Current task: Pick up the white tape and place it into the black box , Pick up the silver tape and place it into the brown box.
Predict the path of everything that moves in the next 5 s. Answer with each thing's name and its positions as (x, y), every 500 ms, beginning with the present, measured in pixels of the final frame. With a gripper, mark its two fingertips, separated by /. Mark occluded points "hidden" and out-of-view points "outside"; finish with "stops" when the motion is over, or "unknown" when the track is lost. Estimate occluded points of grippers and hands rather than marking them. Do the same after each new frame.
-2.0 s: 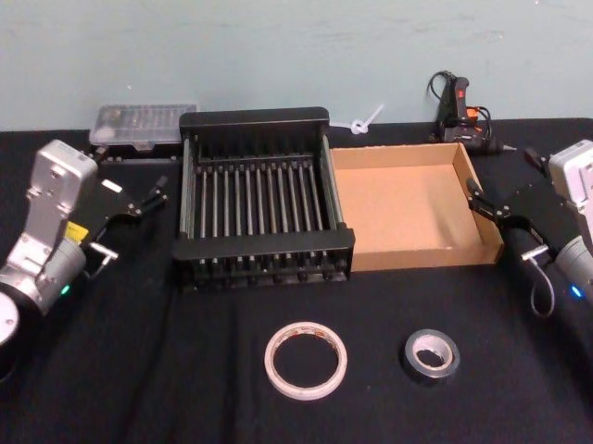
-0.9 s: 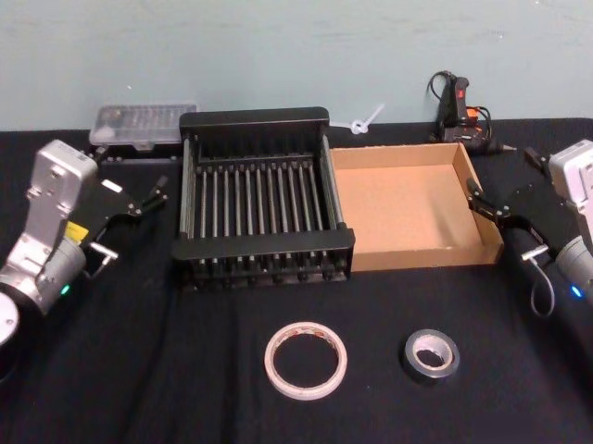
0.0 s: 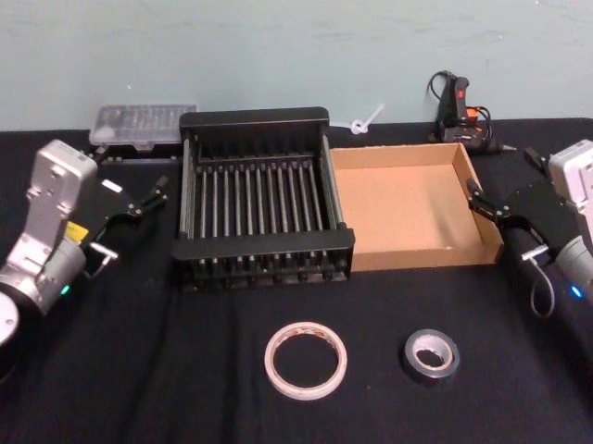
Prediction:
robot's right gripper: (471, 179)/(525, 152) (470, 179)/(525, 153) (464, 190)/(519, 165) (452, 230)/(506, 205) (442, 280)/(492, 254) (435, 321)/(480, 291) (430, 344)/(471, 310) (427, 341)/(467, 308) (422, 346)/(461, 312) (422, 346)/(460, 312) (430, 338)/(452, 318)

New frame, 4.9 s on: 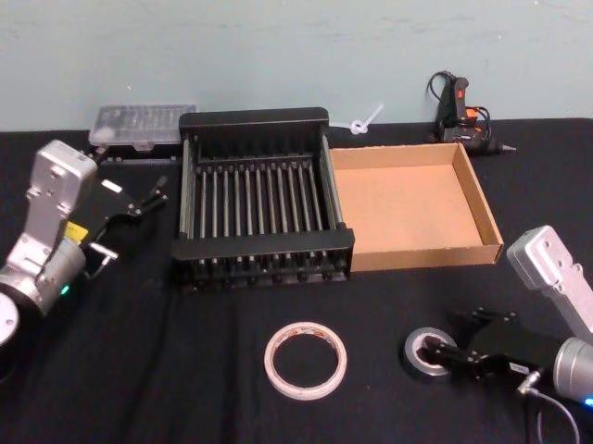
silver tape roll: (430, 354) (436, 349) (434, 347) (439, 286) (436, 218) (426, 182) (418, 189) (411, 204) stops
robot's right gripper: (428, 340)/(454, 316) (439, 332)/(447, 325) (440, 328)/(447, 322) (445, 272)/(452, 265) (444, 201)/(451, 195) (438, 162)/(445, 158) (423, 172)/(431, 168) (422, 172)/(432, 167) (411, 176)/(441, 161) (405, 180)/(447, 158) (405, 180)/(448, 158)

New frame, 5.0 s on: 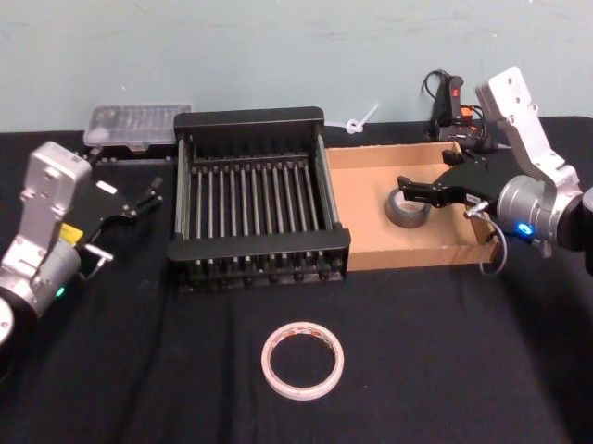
robot's right gripper: (405, 180)/(448, 158) (410, 190)/(452, 163) (408, 242)/(446, 205) (382, 300)/(413, 257) (338, 325)/(364, 279) (306, 341)/(328, 293) (304, 353)/(324, 304) (304, 356)/(324, 307) (305, 357)/(325, 308) (305, 357)/(325, 308) (307, 347)/(320, 317)

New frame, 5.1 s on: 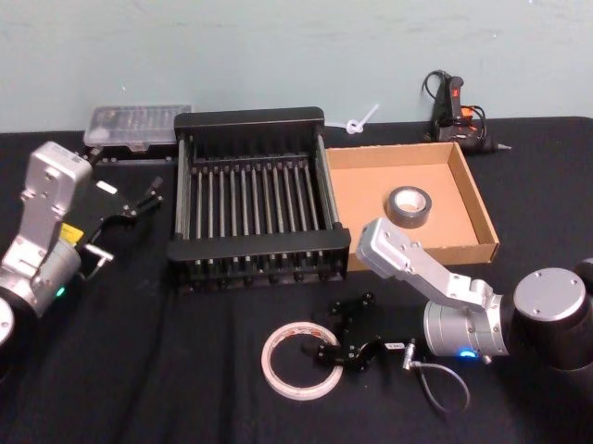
white tape roll: (304, 361) (307, 360) (309, 360) (314, 326) (321, 269) (313, 219) (301, 171) (285, 172) (284, 178) (284, 202) (284, 212)
robot's right gripper: (308, 345)/(319, 319) (316, 335)/(318, 329) (316, 333)/(318, 327) (318, 303)/(320, 297) (328, 238)/(331, 232) (331, 167)/(335, 162) (311, 146)/(315, 142) (297, 149)/(301, 146) (296, 150)/(301, 145) (286, 156)/(306, 139) (279, 163)/(313, 133)

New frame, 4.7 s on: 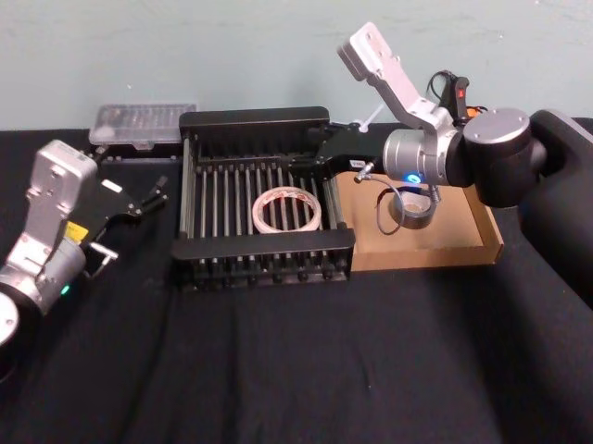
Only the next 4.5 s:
robot's right gripper: (282, 160)/(309, 136) (279, 163)/(313, 133) (300, 146)/(337, 114) (362, 141)/(407, 110) (403, 178)/(451, 150) (410, 194)/(458, 168) stops

